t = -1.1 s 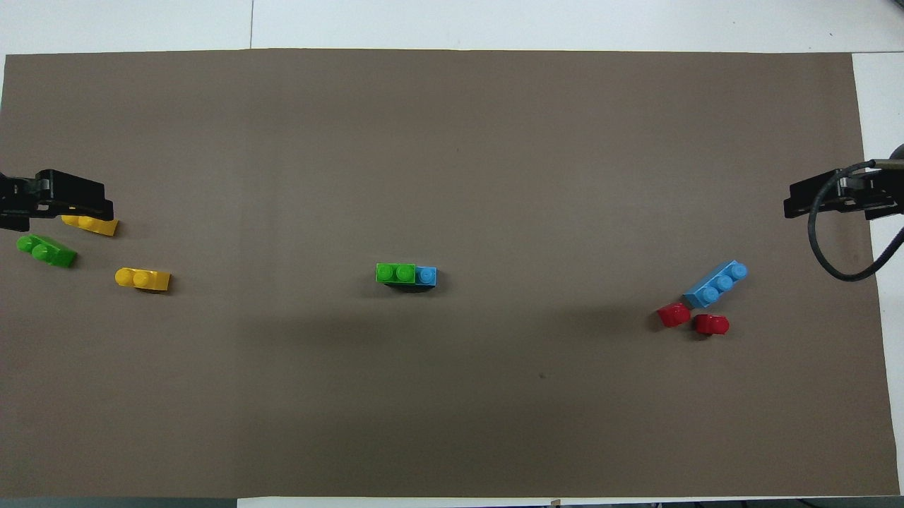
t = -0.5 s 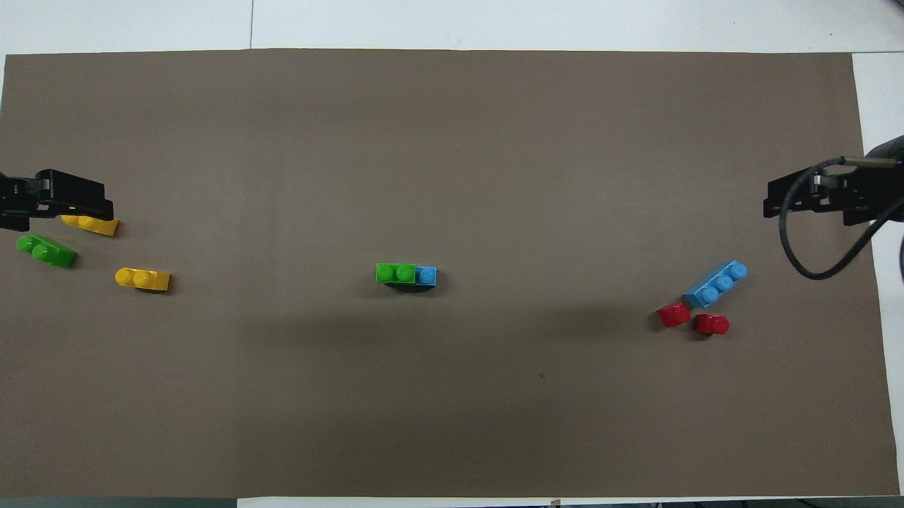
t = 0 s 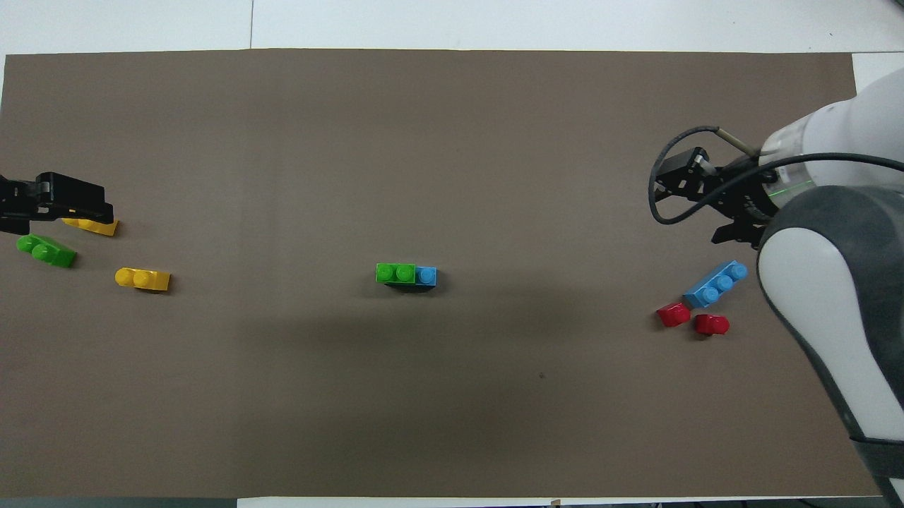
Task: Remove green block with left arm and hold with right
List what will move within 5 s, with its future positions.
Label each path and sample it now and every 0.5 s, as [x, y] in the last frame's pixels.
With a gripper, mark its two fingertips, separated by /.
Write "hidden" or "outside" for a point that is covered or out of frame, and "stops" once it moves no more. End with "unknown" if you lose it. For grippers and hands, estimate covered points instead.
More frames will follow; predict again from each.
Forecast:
robot's left gripper: [104, 213]/[24, 224] [144, 229]/[72, 259] [259, 235]/[220, 295] [324, 251]/[314, 316] [371, 254]/[373, 312] [381, 248]/[386, 304] [382, 244]/[389, 297] [382, 243]/[390, 296] [381, 246]/[389, 298] [379, 249]/[383, 287] [383, 258]/[385, 277]
robot's right gripper: [713, 234]/[657, 196] [569, 260]/[545, 203] [494, 279]/[484, 223] [459, 285]/[456, 233] [440, 294]/[439, 244] [434, 296]/[435, 248] [428, 291]/[428, 257] [426, 283]/[427, 265] stops

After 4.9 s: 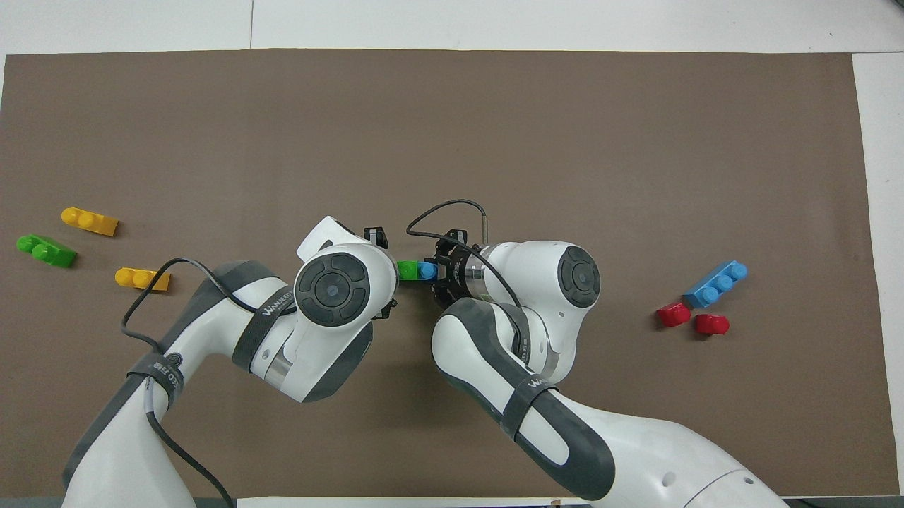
green block: [400, 270] [395, 266] [360, 260] [256, 247] [193, 236] [172, 223] [165, 213] [177, 204] stops
long blue block: [410, 272] [410, 272] [454, 249] [572, 217] [645, 217] [658, 229] [666, 236] stops
robot's left gripper: [383, 259]/[385, 277] [382, 256]/[383, 275] [351, 246]/[352, 267] [243, 230]/[239, 253] [167, 218]/[160, 240] [154, 203]/[146, 223] [152, 195]/[146, 214] [168, 188]/[162, 205] [172, 179]/[160, 208] [168, 159]/[142, 202] [142, 148]/[96, 186]
robot's right gripper: [428, 279]/[429, 261] [428, 277]/[429, 260] [455, 264]/[454, 246] [592, 220]/[589, 201] [675, 224]/[673, 205] [674, 241]/[671, 223] [684, 244]/[680, 222] [692, 252]/[676, 203] [754, 238]/[706, 196] [839, 223]/[765, 211] [852, 213]/[775, 211]

